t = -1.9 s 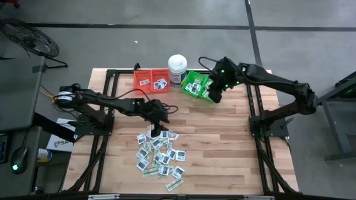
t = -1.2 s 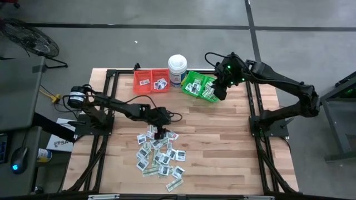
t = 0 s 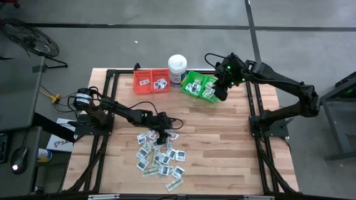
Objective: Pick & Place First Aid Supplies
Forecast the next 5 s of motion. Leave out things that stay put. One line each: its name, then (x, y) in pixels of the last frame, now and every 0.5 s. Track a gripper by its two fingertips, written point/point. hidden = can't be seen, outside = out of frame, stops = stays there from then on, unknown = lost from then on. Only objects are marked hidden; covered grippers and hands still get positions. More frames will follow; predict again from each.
red and white sachet: (173, 135) (173, 136) (173, 137) (173, 138) (172, 136) (168, 128) (159, 112) (149, 93) (144, 81) (144, 81) (144, 84)
robot's left gripper: (172, 128)/(172, 135) (172, 131)/(172, 137) (170, 134)/(170, 137) (170, 137)/(170, 137) (171, 133)/(171, 133) (169, 127)/(169, 127) (152, 107)/(152, 107) (137, 89)/(137, 89) (138, 77)/(138, 77) (139, 80)/(139, 80) (141, 81)/(142, 81)

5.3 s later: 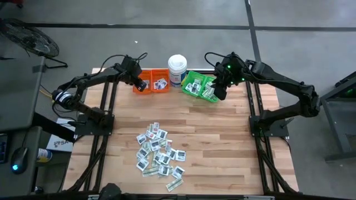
robot's left gripper: (141, 81)/(143, 83) (142, 82)/(144, 85) (147, 101)/(148, 105) (145, 124)/(144, 128) (149, 129)/(147, 133) (150, 131)/(146, 137) (140, 132)/(139, 138) (138, 134)/(138, 140) (139, 131)/(140, 137) (139, 132)/(140, 134) (139, 133)/(139, 133)

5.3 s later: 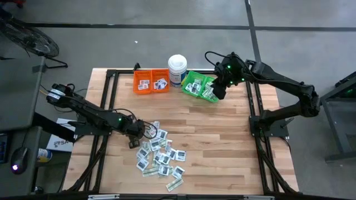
dark blue and white sachet: hidden hidden hidden (154, 112) (161, 99) (165, 91) stops
robot's left gripper: (137, 134)/(137, 134) (139, 134)/(139, 134) (144, 133)/(144, 133) (153, 113)/(153, 113) (159, 99)/(159, 99) (163, 90)/(163, 90) stops
robot's right gripper: (211, 86)/(212, 83) (211, 86)/(212, 83) (210, 88)/(211, 85) (196, 100)/(197, 96) (185, 103)/(185, 99) (178, 97)/(180, 93) (171, 97)/(174, 91) (169, 94)/(173, 86) (166, 93)/(171, 86) (167, 93)/(170, 88) (169, 91)/(169, 91)

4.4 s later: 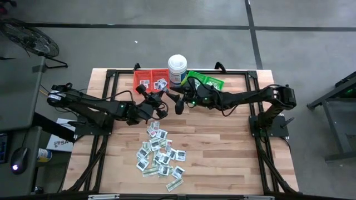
dark blue and white sachet: (165, 90) (166, 90) (166, 91) (175, 88) (192, 86) (195, 85) stops
robot's left gripper: (164, 90)/(164, 90) (164, 91)/(164, 91) (164, 92)/(164, 93) (157, 85)/(162, 92) (152, 89)/(156, 98) (153, 95)/(156, 104) (153, 99)/(155, 107) (152, 99)/(155, 106) (152, 106)/(155, 114) (147, 123)/(149, 129) (151, 127)/(149, 134)
robot's right gripper: (167, 93)/(170, 87) (169, 92)/(170, 90) (170, 91)/(170, 91) (176, 88)/(176, 88) (197, 84)/(197, 84) (199, 83)/(199, 83) (196, 83)/(196, 83) (196, 83)/(197, 82) (198, 81)/(200, 78) (202, 78)/(203, 75) (200, 81)/(202, 78)

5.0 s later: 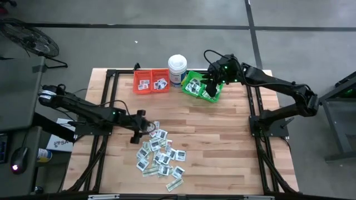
red and white sachet: (151, 132) (151, 132) (151, 132) (151, 132) (151, 132) (151, 132) (152, 130) (152, 129) (152, 120) (150, 102) (147, 92)
robot's left gripper: (151, 127)/(149, 134) (150, 126)/(147, 133) (151, 125)/(147, 131) (152, 126)/(148, 132) (151, 128)/(149, 131) (149, 130)/(149, 131) (148, 130)/(148, 130) (149, 127)/(149, 127) (148, 119)/(148, 119) (146, 99)/(146, 99) (142, 87)/(142, 87)

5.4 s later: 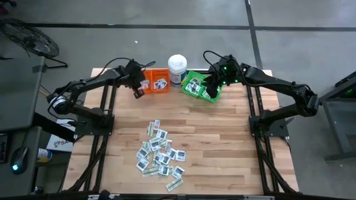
red and white sachet: (157, 125) (157, 125) (157, 125) (157, 125) (157, 125) (157, 125) (158, 125) (158, 126) (155, 126) (151, 119) (148, 106)
robot's left gripper: (140, 84)/(140, 84) (139, 82)/(140, 84) (147, 92)/(147, 94) (153, 110)/(153, 113) (157, 118)/(156, 125) (158, 116)/(157, 123) (159, 120)/(157, 126) (158, 123)/(157, 125) (157, 124)/(157, 125) (153, 120)/(153, 120) (148, 100)/(148, 100)

